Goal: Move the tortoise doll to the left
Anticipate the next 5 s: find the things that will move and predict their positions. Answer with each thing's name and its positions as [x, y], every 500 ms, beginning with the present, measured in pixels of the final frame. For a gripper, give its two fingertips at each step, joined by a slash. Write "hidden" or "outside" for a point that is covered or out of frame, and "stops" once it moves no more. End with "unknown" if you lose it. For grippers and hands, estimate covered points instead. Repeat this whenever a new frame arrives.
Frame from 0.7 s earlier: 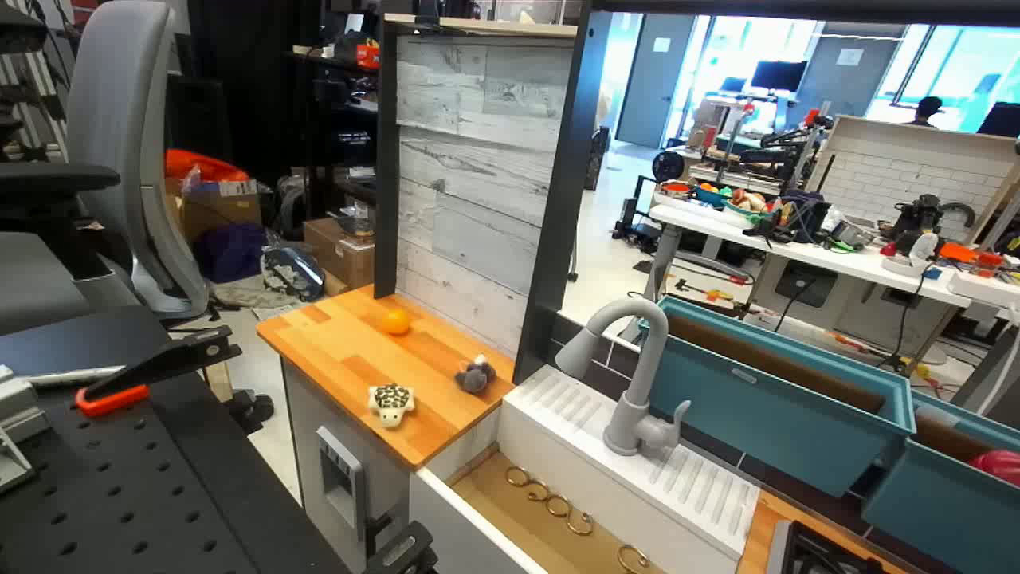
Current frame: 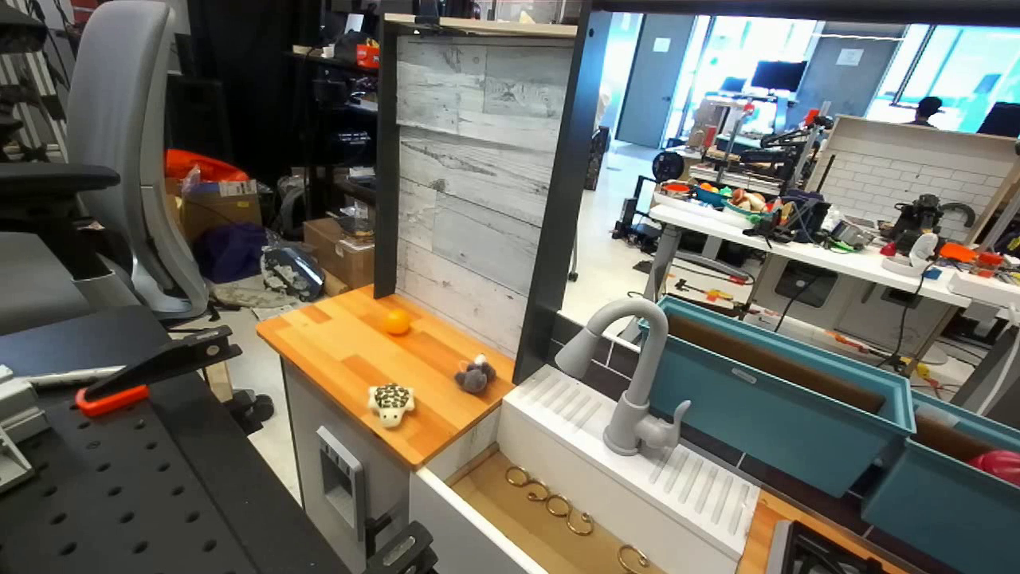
spotted plush tortoise: [390, 403] [390, 403] [390, 403] [390, 403] [390, 403] [390, 403] [392, 405] [389, 398] [376, 373] [365, 353] [362, 354]
gripper: outside [555, 58]/[414, 35] [419, 217]/[345, 191] [431, 331]/[373, 303] [417, 389]/[365, 365] [414, 410]/[364, 391] [420, 418]/[371, 402] [414, 415]/[380, 405] [399, 390]/[392, 388] [374, 360]/[370, 360] [368, 355]/[364, 354]

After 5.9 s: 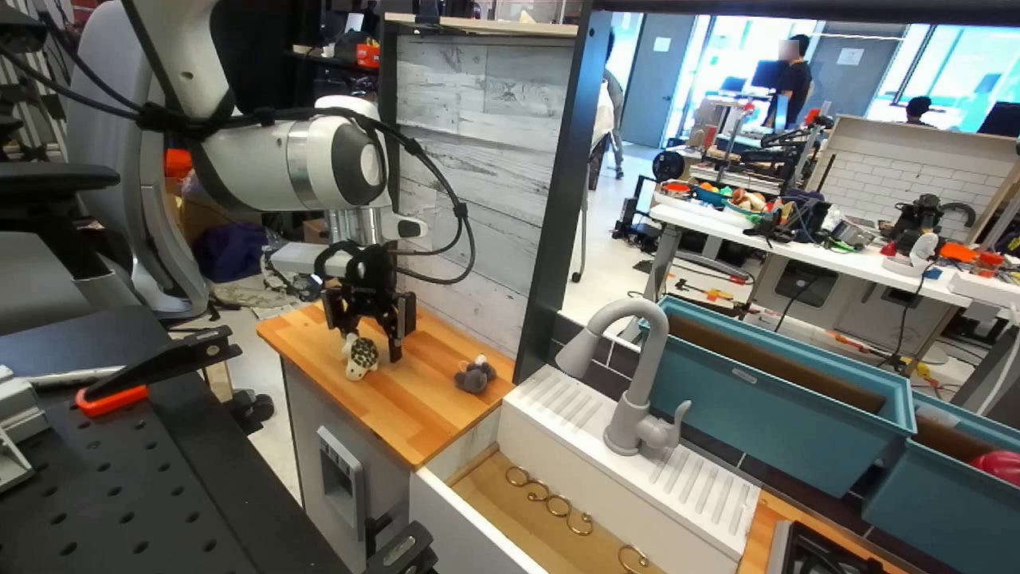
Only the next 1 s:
gripper: [395, 359]/[357, 354] [391, 345]/[339, 340] [404, 311]/[348, 305]

